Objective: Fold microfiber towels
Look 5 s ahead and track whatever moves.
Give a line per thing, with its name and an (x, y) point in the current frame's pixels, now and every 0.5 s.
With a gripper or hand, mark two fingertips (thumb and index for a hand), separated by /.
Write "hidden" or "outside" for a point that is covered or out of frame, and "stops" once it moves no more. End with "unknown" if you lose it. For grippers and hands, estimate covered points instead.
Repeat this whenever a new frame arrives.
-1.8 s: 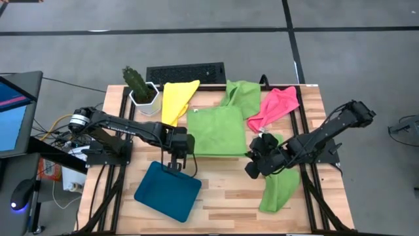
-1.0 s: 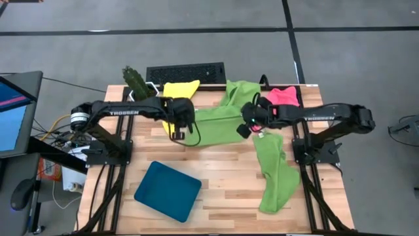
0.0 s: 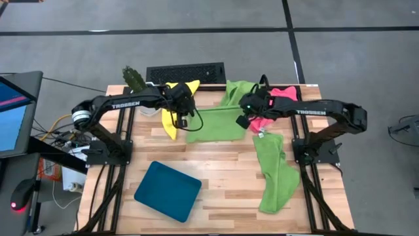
light green microfiber towel: (215, 125) (215, 124) (216, 123) (216, 122) (216, 122) (217, 122) (217, 122) (217, 122) (217, 122) (217, 121) (216, 115)
robot's left gripper: (188, 111)/(188, 111) (188, 111)/(188, 111) (189, 106)/(189, 109) (190, 110)/(191, 116) (189, 122)/(188, 128) (185, 133)/(184, 139) (191, 134)/(189, 140) (191, 133)/(189, 139) (189, 135)/(189, 135) (188, 135)/(188, 135) (184, 117)/(184, 117)
robot's right gripper: (244, 106)/(245, 106) (242, 108)/(242, 107) (243, 104)/(245, 102) (241, 104)/(246, 99) (244, 98)/(250, 90) (240, 130)/(243, 121) (240, 139)/(241, 129) (240, 144)/(240, 135) (240, 141)/(241, 137) (241, 137)/(241, 136) (244, 118)/(245, 118)

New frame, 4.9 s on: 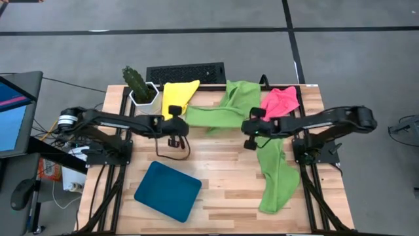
light green microfiber towel: (216, 117) (218, 106) (218, 112) (218, 119) stops
robot's left gripper: (185, 123)/(185, 123) (185, 91)/(185, 91) (185, 99)/(185, 99) (184, 130)/(184, 130) (182, 118)/(182, 118) (186, 115)/(186, 115) (185, 115)/(185, 116) (187, 109)/(189, 116) (192, 117)/(193, 127) (192, 123)/(193, 132) (191, 126)/(191, 130)
robot's right gripper: (243, 126)/(243, 125) (252, 86)/(252, 86) (251, 93)/(251, 92) (248, 126)/(248, 126) (246, 116)/(246, 116) (247, 114)/(248, 114) (249, 115)/(250, 112) (241, 113)/(245, 106) (234, 127)/(237, 120) (236, 130)/(238, 123) (241, 124)/(241, 123)

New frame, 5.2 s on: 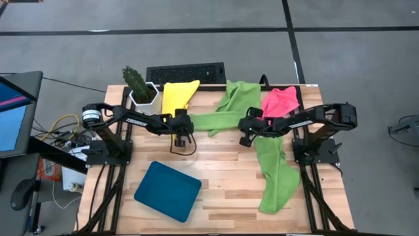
robot's left gripper: (188, 126)/(188, 127) (185, 124)/(184, 129) (208, 120)/(209, 126) (220, 125)/(221, 129) (217, 123)/(218, 127) (215, 125)/(217, 129) (216, 126)/(217, 130) (216, 129)/(217, 132) (217, 130)/(218, 134) (216, 128)/(217, 132) (217, 122)/(218, 126)
robot's right gripper: (241, 126)/(241, 125) (239, 135)/(240, 131) (239, 137)/(241, 128) (241, 137)/(243, 129) (241, 137)/(243, 129) (238, 139)/(239, 131) (240, 137)/(241, 131) (235, 127)/(235, 126) (229, 121)/(229, 120) (232, 126)/(232, 125) (232, 127)/(232, 126)

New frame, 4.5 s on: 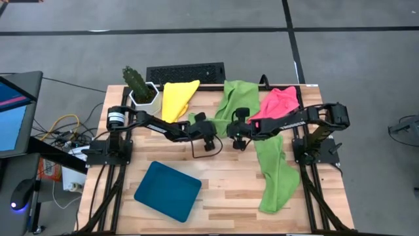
light green microfiber towel: (214, 127) (214, 127) (213, 126) (211, 126) (209, 125) (205, 124) (201, 123) (199, 124) stops
robot's left gripper: (216, 128)/(217, 132) (217, 122)/(218, 126) (216, 121)/(217, 125) (208, 120)/(209, 123) (199, 125)/(201, 128) (200, 125)/(201, 129) (194, 124)/(195, 128) (187, 119)/(189, 123) (186, 120)/(187, 124) (188, 123)/(190, 126) (183, 116)/(185, 120)
robot's right gripper: (232, 126)/(232, 125) (232, 127)/(232, 126) (227, 125)/(227, 124) (224, 123)/(224, 122) (215, 120)/(215, 119) (205, 122)/(205, 120) (195, 125)/(195, 123) (189, 124)/(189, 120) (190, 119)/(190, 109) (199, 126)/(200, 120) (194, 127)/(195, 123)

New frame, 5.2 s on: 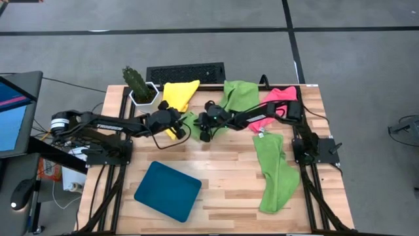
light green microfiber towel: (198, 126) (198, 126) (198, 126) (198, 127) (198, 126) (200, 125) (200, 125) (199, 125) (190, 130) (169, 141) (154, 154)
robot's left gripper: (185, 113)/(187, 116) (192, 122)/(193, 126) (191, 124)/(192, 127) (190, 110)/(192, 114) (195, 118)/(197, 121) (194, 117)/(196, 121) (194, 118)/(195, 121) (194, 119)/(195, 122) (184, 113)/(186, 117) (169, 120)/(170, 124) (156, 121)/(158, 124)
robot's right gripper: (194, 124)/(194, 120) (196, 136)/(196, 132) (198, 139)/(199, 135) (197, 128)/(198, 125) (200, 125)/(201, 121) (206, 132)/(205, 127) (208, 134)/(205, 125) (205, 130)/(204, 129) (202, 129)/(202, 128) (177, 131)/(177, 130) (162, 158)/(162, 157)

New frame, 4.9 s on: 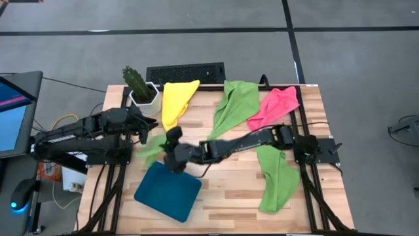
light green microfiber towel: (153, 149) (156, 170) (159, 181) (163, 191) (168, 196) stops
operator's hand: outside outside outside outside outside outside outside outside (257, 230)/(250, 210) (258, 231)/(251, 211) (262, 233)/(256, 217)
robot's left gripper: (157, 121)/(159, 124) (155, 121)/(156, 124) (154, 118)/(156, 121) (154, 120)/(156, 123) (154, 132)/(156, 135) (162, 151)/(162, 151) (171, 127)/(171, 127) (196, 116)/(198, 122) (199, 113)/(201, 120) (198, 107)/(200, 115) (200, 105)/(203, 112)
robot's right gripper: (161, 149)/(161, 148) (165, 176)/(165, 174) (166, 178)/(166, 177) (172, 192)/(171, 190) (178, 206)/(174, 196) (192, 196)/(190, 188) (217, 139)/(217, 132) (235, 102)/(237, 94) (234, 94)/(233, 86) (232, 92)/(231, 87) (231, 83)/(231, 83)

